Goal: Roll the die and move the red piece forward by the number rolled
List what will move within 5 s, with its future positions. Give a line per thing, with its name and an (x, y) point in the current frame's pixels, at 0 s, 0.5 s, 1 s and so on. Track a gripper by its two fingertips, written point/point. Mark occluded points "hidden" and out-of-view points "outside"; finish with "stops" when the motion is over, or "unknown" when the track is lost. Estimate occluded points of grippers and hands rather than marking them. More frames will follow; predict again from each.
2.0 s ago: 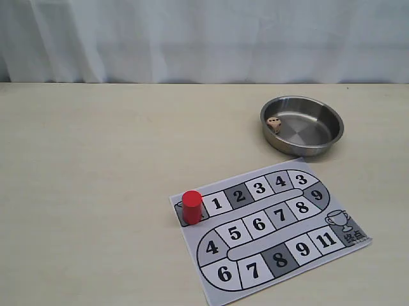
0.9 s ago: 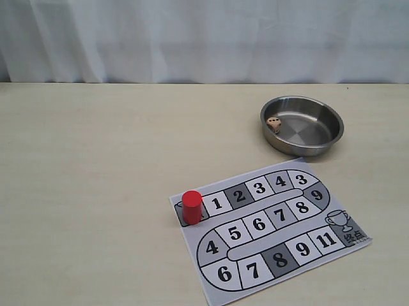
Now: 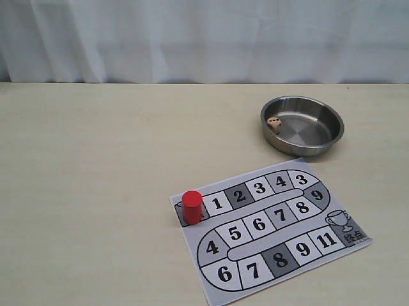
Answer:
robot's right gripper: outside outside (394, 64)/(405, 62) (325, 83)/(344, 76) (291, 102)/(300, 95) (281, 125)/(290, 113) (272, 118)/(283, 108) (267, 122)/(279, 114) (268, 127)/(279, 118) (268, 130)/(279, 122) (266, 124)/(277, 116)

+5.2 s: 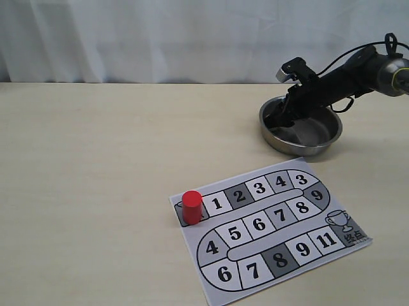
wooden die: hidden hidden (304, 105) (328, 119) (378, 156) (339, 175) (316, 235) (297, 305) stops
robot's right gripper: (266, 124)/(277, 116) (267, 123)/(276, 117) (291, 107)/(304, 102) (318, 115)/(336, 113) (367, 150)/(391, 145) (342, 173)/(364, 171) (306, 170)/(353, 168) (317, 178)/(343, 179) (338, 190)/(340, 190) (352, 228)/(353, 226) (344, 288)/(345, 285)

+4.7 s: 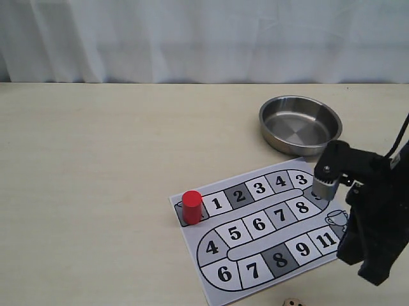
robot's right gripper: (345, 258)/(346, 255) (342, 292)/(342, 289) (326, 304)/(326, 301) outside outside outside/(321, 305) (230, 192)/(258, 178) (177, 197)/(206, 174) (176, 197)/(205, 175) (177, 198)/(205, 175) (176, 207)/(204, 183)

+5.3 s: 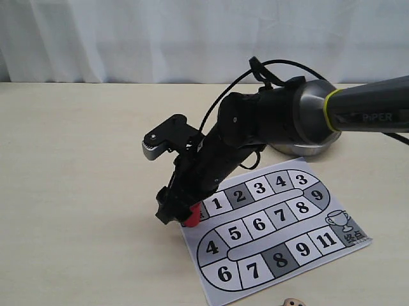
red cylindrical game piece: (190, 211) (190, 211) (190, 211) (192, 208) (215, 188) (222, 192) (232, 189) (244, 182) (263, 182) (274, 172) (282, 166)
robot's right gripper: (163, 217)/(190, 189) (175, 216)/(199, 189) (176, 220)/(201, 193) (182, 216)/(196, 200) (206, 190)/(220, 178) (212, 200)/(226, 188) (218, 178)/(233, 165) (233, 189)/(249, 179) (252, 188)/(268, 179) (272, 168)/(290, 162) (271, 177)/(288, 170)

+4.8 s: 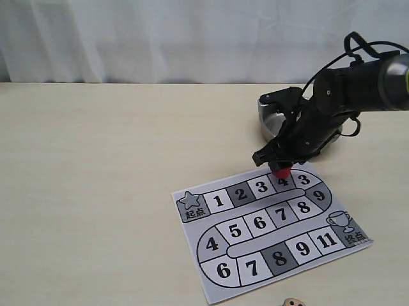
robot's right gripper: (271, 168)/(289, 161) (270, 178)/(290, 171) (271, 151)/(301, 144) (366, 128)/(368, 128) (388, 118)/(390, 118) outside outside outside outside outside outside

